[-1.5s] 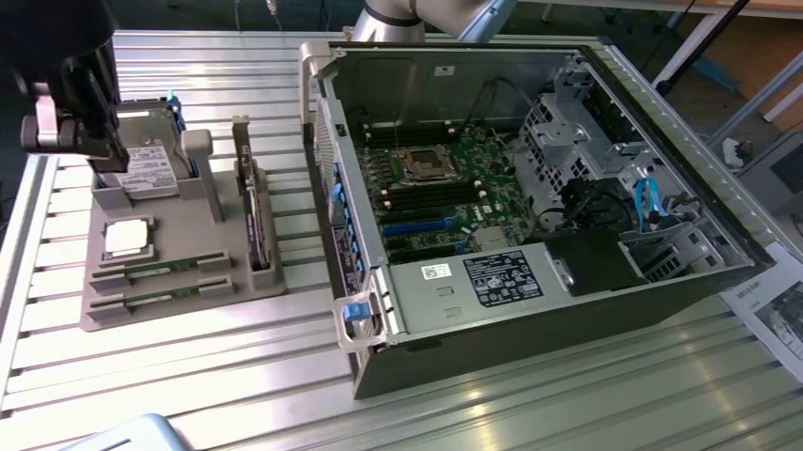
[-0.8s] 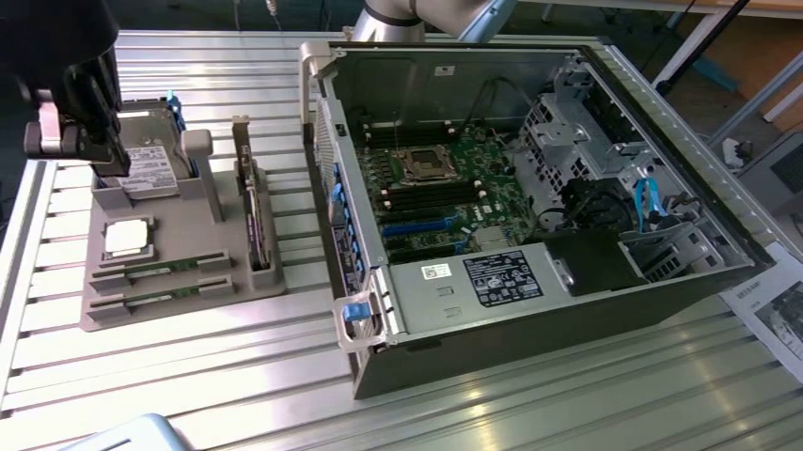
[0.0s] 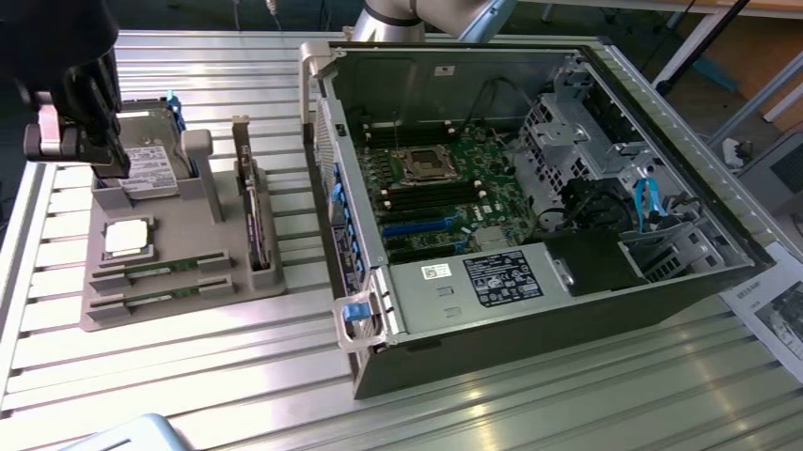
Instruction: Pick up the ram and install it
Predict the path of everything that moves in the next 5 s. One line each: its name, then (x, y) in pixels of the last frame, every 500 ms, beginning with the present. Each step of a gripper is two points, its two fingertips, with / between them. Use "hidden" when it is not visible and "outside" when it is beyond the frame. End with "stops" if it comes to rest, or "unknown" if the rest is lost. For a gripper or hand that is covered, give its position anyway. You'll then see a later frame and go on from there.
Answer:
black two-finger gripper: (112, 175)/(113, 152) (113, 179)/(114, 155) (114, 182)/(115, 158) (115, 185)/(116, 162) (116, 189)/(117, 165) (119, 194)/(120, 171) (121, 200)/(122, 176) (124, 205)/(125, 182) (126, 211)/(126, 187) (128, 215)/(128, 192) (130, 220)/(130, 196)

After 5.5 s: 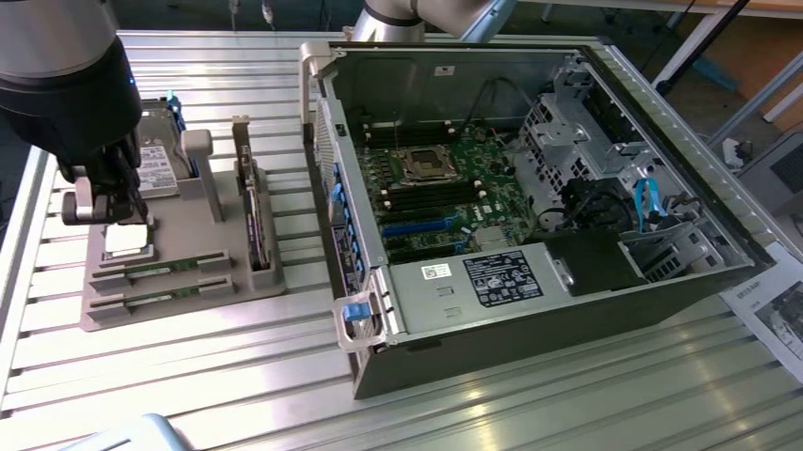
black two-finger gripper: (132, 223)/(132, 199) (132, 223)/(132, 199) (132, 224)/(132, 199) (131, 225)/(132, 200) (131, 227)/(132, 201) (131, 229)/(132, 201) (130, 231)/(132, 202) (132, 234)/(134, 205) (135, 238)/(136, 210) (137, 243)/(139, 216) (141, 249)/(142, 223)

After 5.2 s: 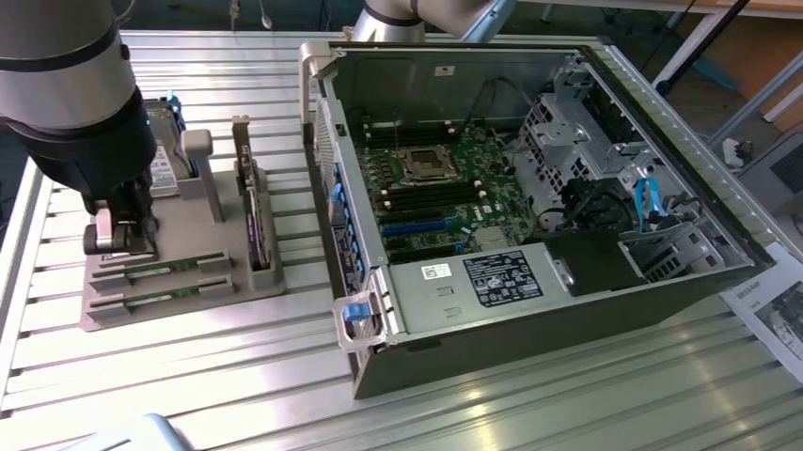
black two-finger gripper: (142, 252)/(143, 225) (144, 255)/(145, 229) (145, 258)/(147, 232) (147, 262)/(149, 235) (148, 264)/(149, 237) (148, 267)/(149, 240) (147, 272)/(148, 246) stops

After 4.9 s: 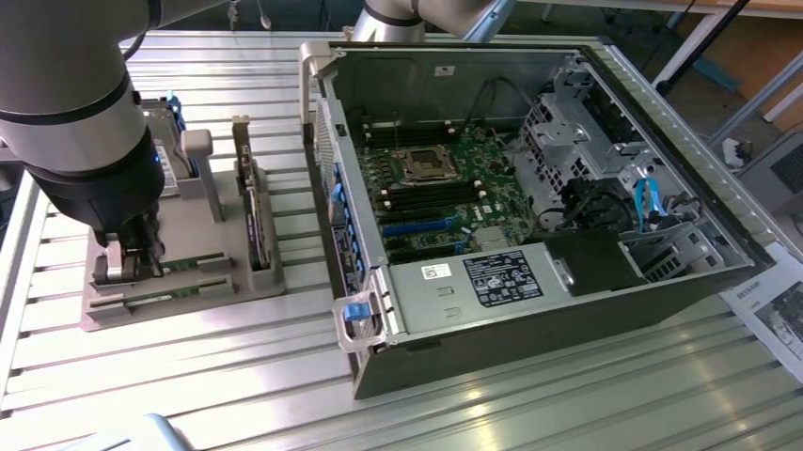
black two-finger gripper: (148, 276)/(149, 249) (150, 276)/(151, 249) (151, 276)/(152, 250) (151, 278)/(152, 251) (151, 280)/(152, 254) (152, 283)/(154, 257) (155, 288)/(156, 263) (158, 292)/(158, 267) (160, 296)/(160, 271) stops

